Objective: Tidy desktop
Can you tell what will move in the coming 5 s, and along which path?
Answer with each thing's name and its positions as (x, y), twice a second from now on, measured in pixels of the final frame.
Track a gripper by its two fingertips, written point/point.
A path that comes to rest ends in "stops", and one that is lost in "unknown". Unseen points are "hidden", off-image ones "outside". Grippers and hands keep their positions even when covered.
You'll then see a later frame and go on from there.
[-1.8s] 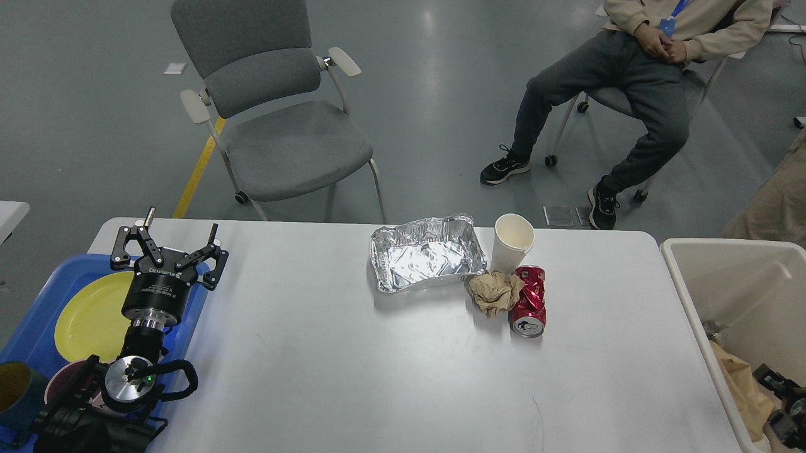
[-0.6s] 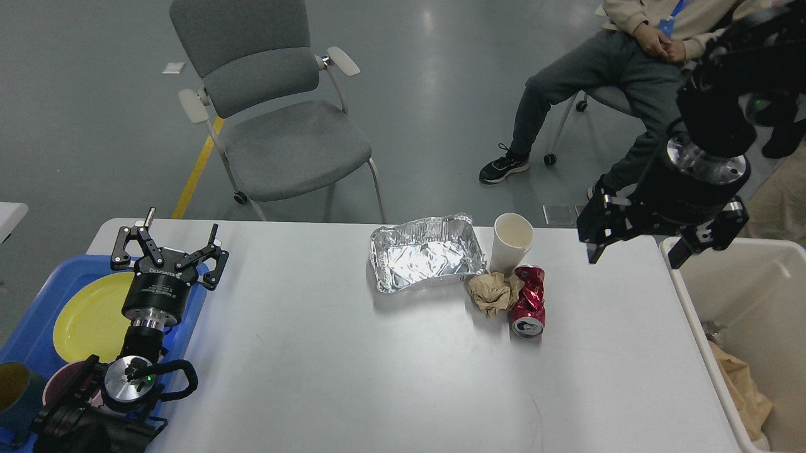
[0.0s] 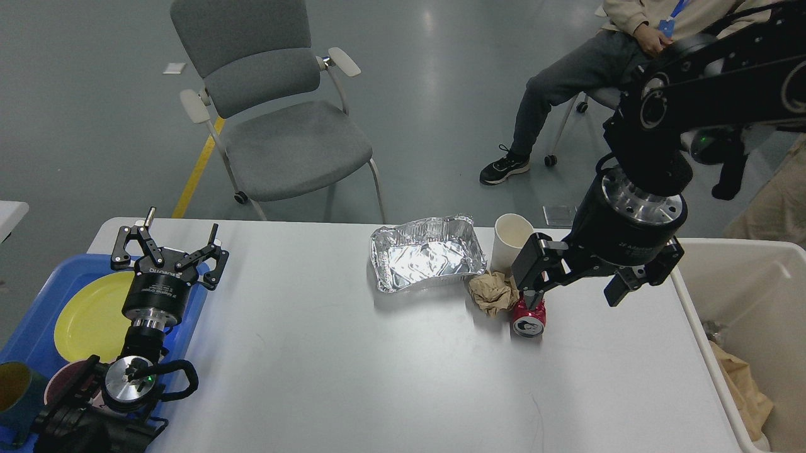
aluminum foil tray: (427, 254) (427, 254) (427, 254) (427, 254) (427, 254) (427, 254) (427, 254) (424, 258) (419, 264) (418, 275) (414, 274)
crumpled brown paper: (495, 292) (495, 292) (495, 292) (495, 292) (495, 292) (496, 294) (497, 297) hidden hidden hidden (505, 315)
robot's right gripper: (527, 303)/(600, 299) (445, 291)/(501, 317) (436, 268)/(457, 315) (449, 260)/(460, 306) (447, 265)/(456, 303) (447, 263)/(452, 288) (449, 270)/(451, 287) (448, 276)/(451, 293) (448, 282)/(451, 297) (447, 303)/(447, 303) (448, 307)/(448, 307)

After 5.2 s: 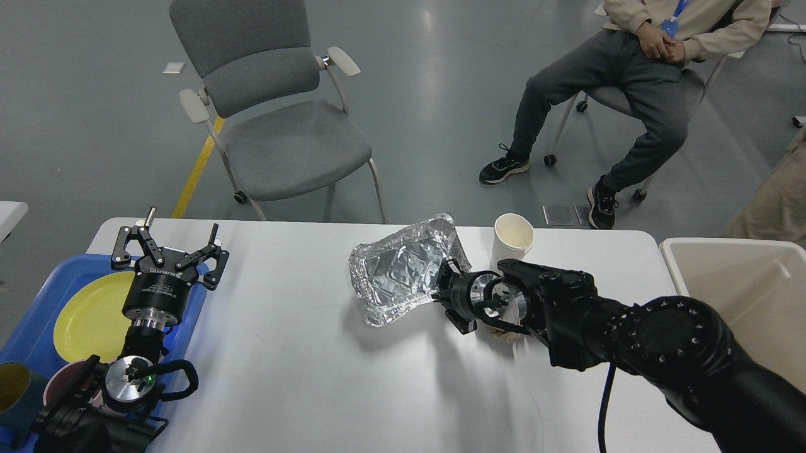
aluminum foil tray: (408, 269) (407, 257) (544, 313) (646, 312) (740, 300) (792, 343) (781, 371) (767, 375) (761, 379) (757, 378) (755, 377)
robot's right gripper: (440, 300)/(440, 300) (455, 268)/(455, 268) (589, 293)/(589, 293) (675, 291)/(675, 291) outside outside outside (773, 383)/outside (781, 376)/outside (787, 344)/outside (719, 276)/(792, 292)

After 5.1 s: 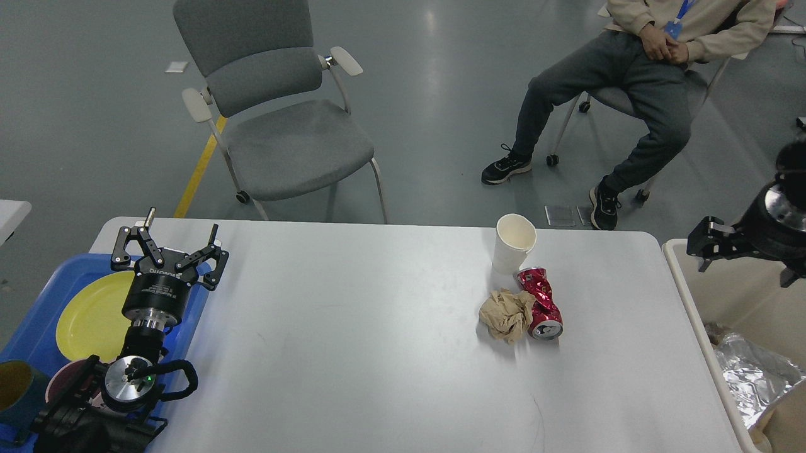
crumpled brown paper: (505, 315) (505, 315) (505, 315) (505, 315) (504, 315) (504, 316) (504, 318) (501, 318) (504, 311) (549, 320) (604, 319)
robot's right gripper: (698, 265)/(772, 277) (580, 286)/(656, 283) (567, 278)/(640, 277) (509, 254)/(561, 279) (482, 293)/(516, 330) (497, 293)/(525, 332) (495, 304)/(505, 322) (500, 315)/(500, 315) (491, 318)/(491, 318) (525, 307)/(525, 307) (608, 317)/(608, 317)

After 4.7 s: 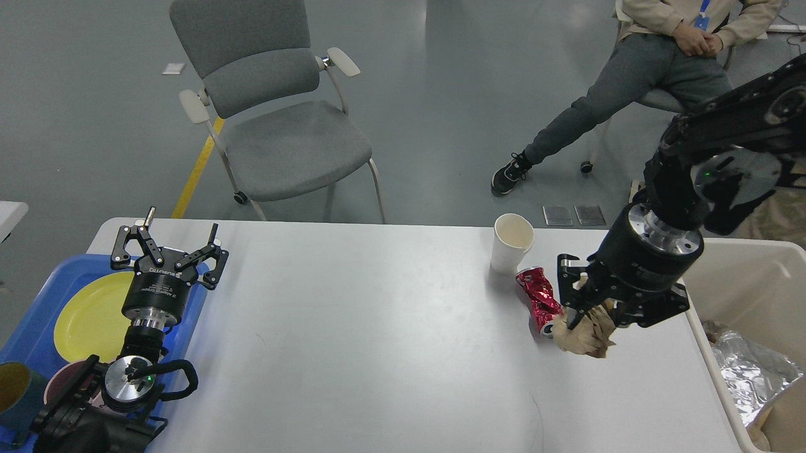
aluminum foil tray: (754, 376) (754, 376) (754, 376) (754, 376) (754, 376) (754, 376) (739, 366) stops
crumpled brown paper: (583, 331) (621, 310) (746, 299) (786, 354) (788, 383) (760, 404) (754, 410) stops
robot's right gripper: (575, 326)/(575, 326) (616, 303)/(616, 303) (739, 288)/(739, 288) (803, 357)/(803, 357) (760, 385)/(800, 413) (768, 372)/outside (771, 367)/outside (701, 293)/(761, 310) (618, 260)/(688, 262) (557, 282)/(629, 282) (546, 237)/(608, 246)

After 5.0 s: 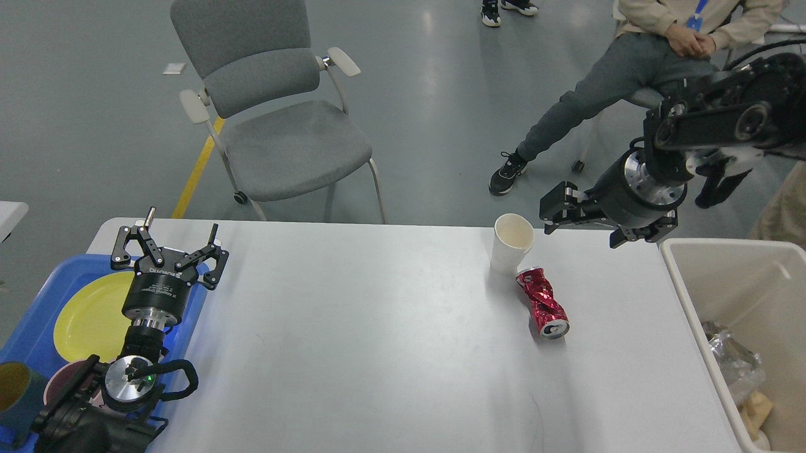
white paper cup: (511, 243) (511, 243) (511, 243) (510, 244) (515, 248) (525, 245) (532, 242) (598, 266) (662, 247) (796, 303) (776, 332)
robot's right gripper: (545, 230)/(604, 241) (519, 224)/(562, 245) (505, 231)/(544, 251) (513, 239)/(544, 258) (536, 256)/(536, 256) (541, 257)/(541, 257) (545, 244)/(545, 244) (622, 270)/(622, 270) (705, 257)/(705, 257) outside (801, 346)/(801, 346)

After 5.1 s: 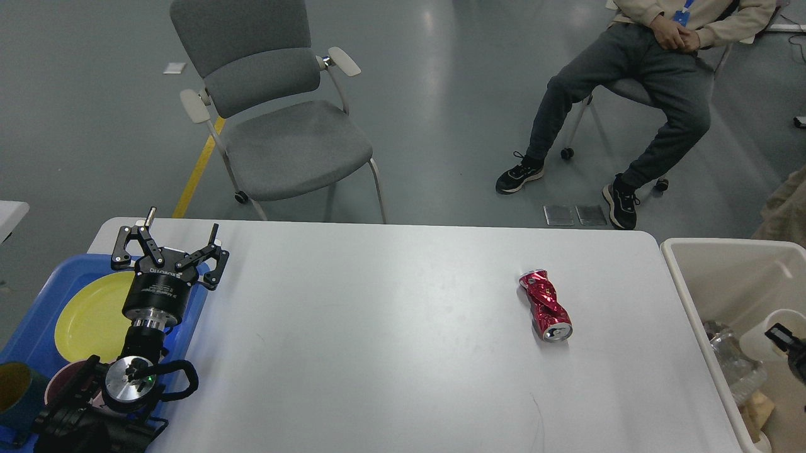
white paper cup: (773, 336) (780, 365) (770, 433) stops
robot's right gripper: (798, 355)/(798, 355) (785, 359)/outside (797, 358)/outside (759, 302)/outside (659, 236)/(722, 255) (578, 255)/(650, 261) (573, 259)/(645, 264) (567, 259)/(630, 265) (559, 273)/(610, 278) (525, 304)/(571, 307) (526, 307)/(571, 308)

